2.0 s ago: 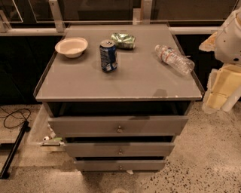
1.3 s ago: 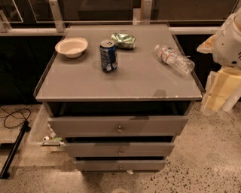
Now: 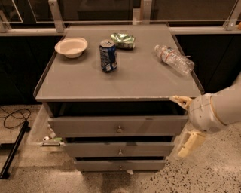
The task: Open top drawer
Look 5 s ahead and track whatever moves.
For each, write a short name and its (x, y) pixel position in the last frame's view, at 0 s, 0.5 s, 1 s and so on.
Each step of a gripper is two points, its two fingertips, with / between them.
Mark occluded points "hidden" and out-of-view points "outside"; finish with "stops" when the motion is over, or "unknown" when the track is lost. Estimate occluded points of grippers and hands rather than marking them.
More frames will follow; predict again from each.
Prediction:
gray wooden drawer: (119, 120) (119, 120) (119, 120) (119, 120) (119, 120) (119, 120) (119, 120) (119, 121) (119, 124) (118, 126) (118, 127)
robot gripper: (170, 98)/(180, 156) (166, 102)/(171, 156) (161, 105)/(163, 157) (160, 104)/(160, 150) (159, 103)/(158, 149) (157, 105)/(155, 146) (156, 106)/(153, 142) (154, 113)/(152, 135) (154, 119)/(153, 133) (156, 123)/(154, 138) (158, 123)/(156, 144)

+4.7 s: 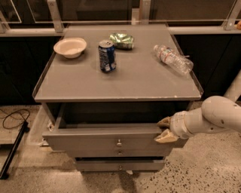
gray wooden drawer: (118, 127) (118, 127) (118, 127) (118, 128) (118, 130) (118, 133) (118, 134) stops
robot gripper: (157, 124)/(155, 139) (158, 122)/(156, 146) (160, 119)/(158, 152) (160, 119)/(160, 157) (161, 126)/(160, 155) (162, 133)/(160, 152) (163, 139)/(162, 155) (163, 138)/(161, 154) (163, 138)/(161, 154) (163, 137)/(162, 158) (167, 130)/(171, 171)

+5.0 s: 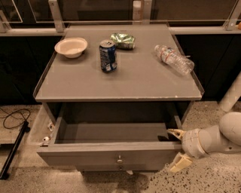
gray wooden drawer: (118, 135) (118, 137) (118, 139) (118, 140) (118, 141) (118, 141) (118, 141) (118, 142) (118, 145) stops
robot gripper: (167, 130)/(171, 171) (167, 139)/(167, 163) (167, 146)/(167, 163) (168, 150)/(168, 165) (168, 151)/(168, 166) (168, 151)/(168, 167) (168, 152)/(168, 168) (168, 151)/(171, 173) (171, 156)/(172, 175) (172, 159)/(173, 177) (172, 159)/(173, 176)

